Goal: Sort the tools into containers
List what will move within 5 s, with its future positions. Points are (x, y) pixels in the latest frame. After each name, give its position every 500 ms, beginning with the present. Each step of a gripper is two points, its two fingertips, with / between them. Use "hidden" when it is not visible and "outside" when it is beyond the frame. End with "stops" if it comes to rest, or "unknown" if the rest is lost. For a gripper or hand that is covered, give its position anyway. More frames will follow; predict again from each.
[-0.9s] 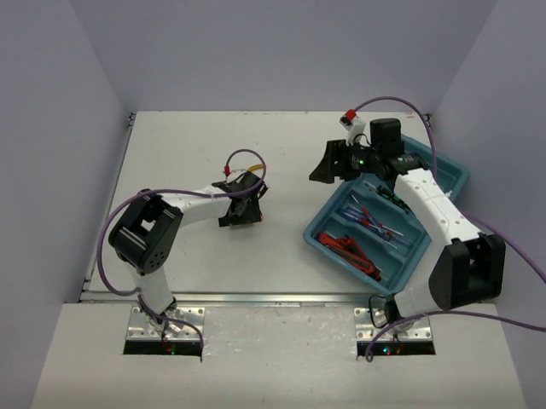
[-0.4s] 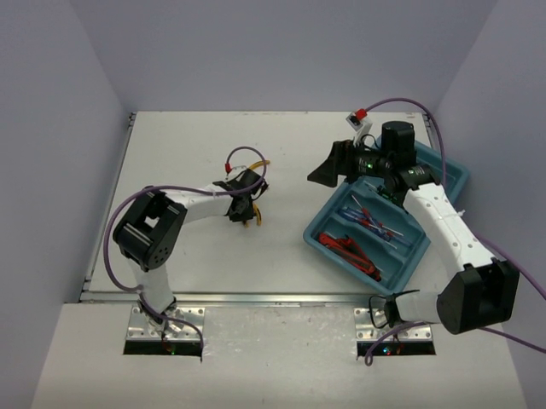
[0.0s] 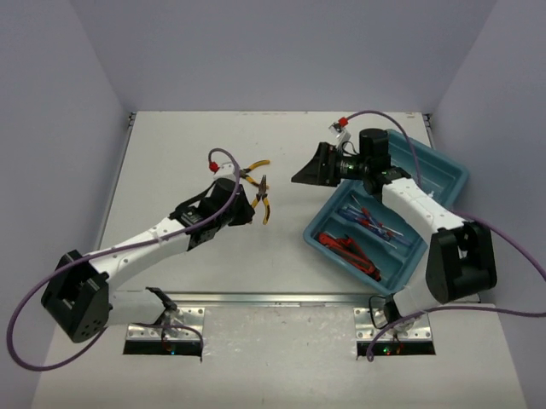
yellow-handled pliers: (261, 200) (270, 194) (308, 160) hidden hidden (409, 173) hidden (409, 173) stops
yellow-handled pliers: (250, 174) (250, 174) (250, 174) (250, 174) (250, 174) (250, 174) (250, 174) (250, 174) (243, 186) (244, 190) (257, 185)
robot's left gripper: (250, 210)/(252, 210) (260, 203)/(262, 203) (237, 192)/(265, 190) (226, 218)/(255, 218) (230, 220)/(257, 222) (227, 217)/(256, 214) (252, 185)/(274, 172) (250, 185)/(254, 181) (251, 183)/(252, 182) (232, 191)/(233, 191) (249, 193)/(250, 193)
robot's right gripper: (292, 179)/(304, 182) (265, 185)/(272, 190) (287, 167)/(288, 167) (386, 139)/(387, 138) (408, 153)/(414, 145) (393, 147)/(417, 128) (327, 165)/(352, 160) (301, 193)/(320, 188) (299, 191)/(316, 185) (285, 168)/(299, 167) (264, 162)/(278, 164)

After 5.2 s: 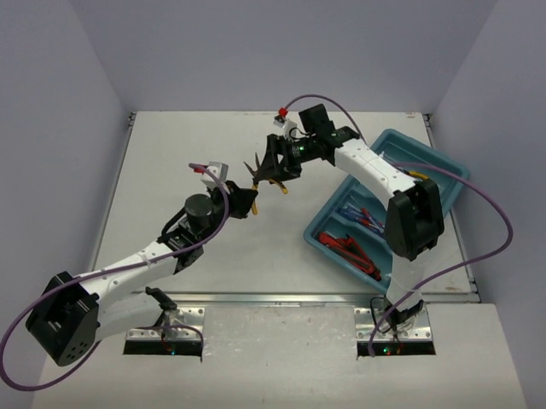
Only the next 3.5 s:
yellow-handled pliers: (262, 182) (276, 184) (370, 151) (402, 161) (404, 169) (415, 176) stops
robot's left gripper: (254, 190)/(255, 190) (247, 184)/(271, 191) (230, 195)/(257, 191) (214, 213)/(243, 217) (212, 213)/(241, 218) (172, 199)/(204, 193) (139, 179)/(176, 169) (110, 207)/(146, 194)
robot's right gripper: (256, 179)/(269, 182) (255, 186)/(257, 186) (358, 145)/(360, 144) (402, 150)/(403, 148) (404, 163)/(423, 141) (389, 151)/(423, 151) (398, 203)/(436, 204) (397, 234)/(434, 233)

